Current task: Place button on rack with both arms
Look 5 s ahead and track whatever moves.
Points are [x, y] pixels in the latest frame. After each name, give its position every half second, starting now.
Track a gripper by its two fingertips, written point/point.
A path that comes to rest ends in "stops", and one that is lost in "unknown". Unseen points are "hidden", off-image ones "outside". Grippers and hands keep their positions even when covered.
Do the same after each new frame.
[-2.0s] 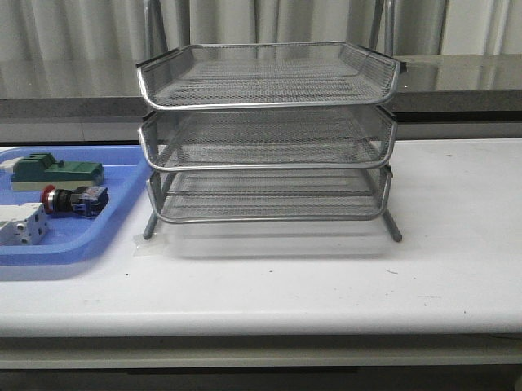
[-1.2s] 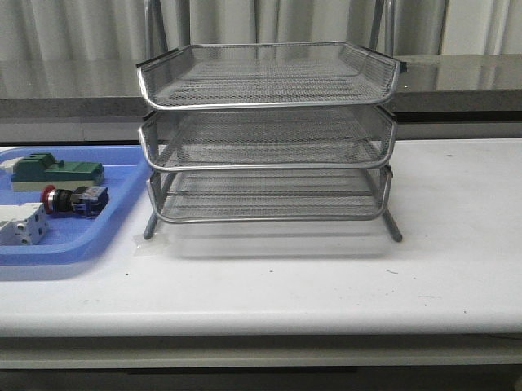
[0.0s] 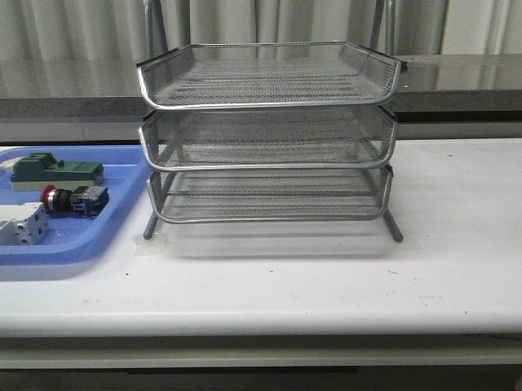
silver wire mesh tray: [268, 138] [268, 138] [268, 138] [268, 138] [268, 138] [267, 141] [266, 146] [267, 167] [266, 177] stops
robot's right gripper: outside outside [449, 116]/[475, 145] [391, 145]/[411, 173] [357, 148]/[374, 174] [355, 158]/[360, 167] [358, 176]/[364, 186] [388, 211]/[396, 222] [388, 221]/[398, 236] [398, 242]/[429, 279] outside

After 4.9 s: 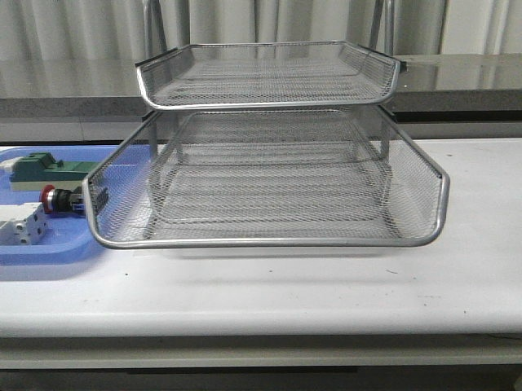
robot's left gripper: outside outside outside outside outside outside outside outside outside/[15, 89] [33, 111]/[56, 131] [79, 155]/[84, 181]

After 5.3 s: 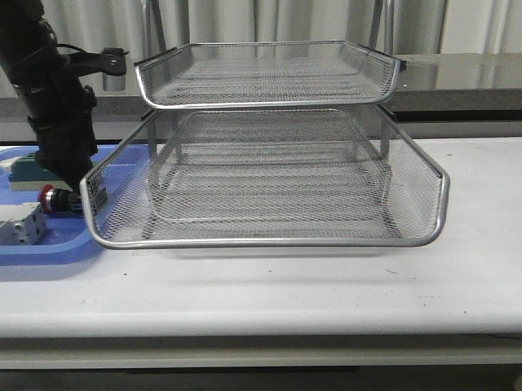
red-capped push button: [74, 200] [74, 200] [73, 201] [70, 195] [54, 143] [34, 67] hidden hidden [172, 92] [199, 124] [227, 155]
robot's left gripper: [94, 161]/[95, 189] [95, 178]/[96, 207] [97, 194]/[97, 223] [95, 205]/[95, 218] [86, 144]/[88, 154] [56, 47]/[64, 56] outside outside [235, 94]/[242, 106] [285, 158]/[295, 174] [282, 168]/[293, 187]

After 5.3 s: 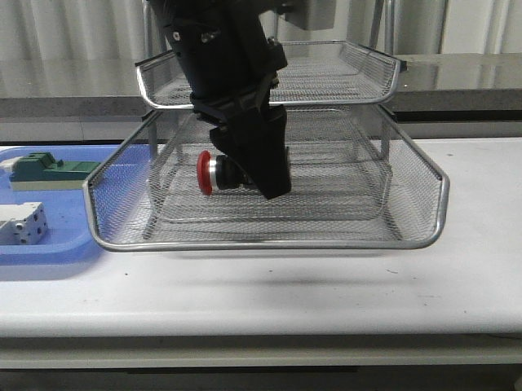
robot's left gripper: [280, 170]/[292, 192] [289, 135]/[304, 157] [238, 45]/[261, 53] outside outside outside outside outside outside outside outside

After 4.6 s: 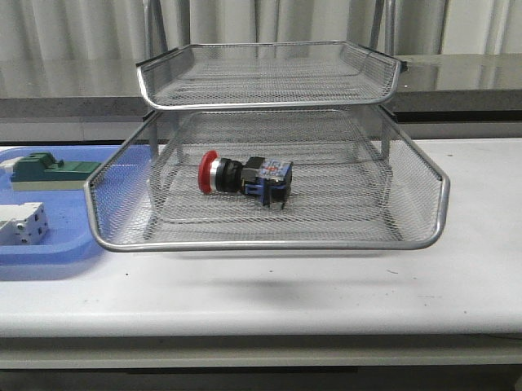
red-capped push button: [245, 178] [245, 178] [245, 178] [245, 178] [245, 177] [247, 169] [253, 142] [254, 134] stops
silver wire mesh tray: [267, 181] [267, 181] [267, 181] [267, 181] [267, 180] [267, 172] [268, 148] [268, 141] stops
robot's right gripper: outside outside [482, 226]/[482, 226] [363, 299]/[363, 299] [285, 313]/[285, 313] [273, 267]/[273, 267] [331, 198]/[331, 198] [344, 170]/[344, 170] [363, 109]/[363, 109] outside outside

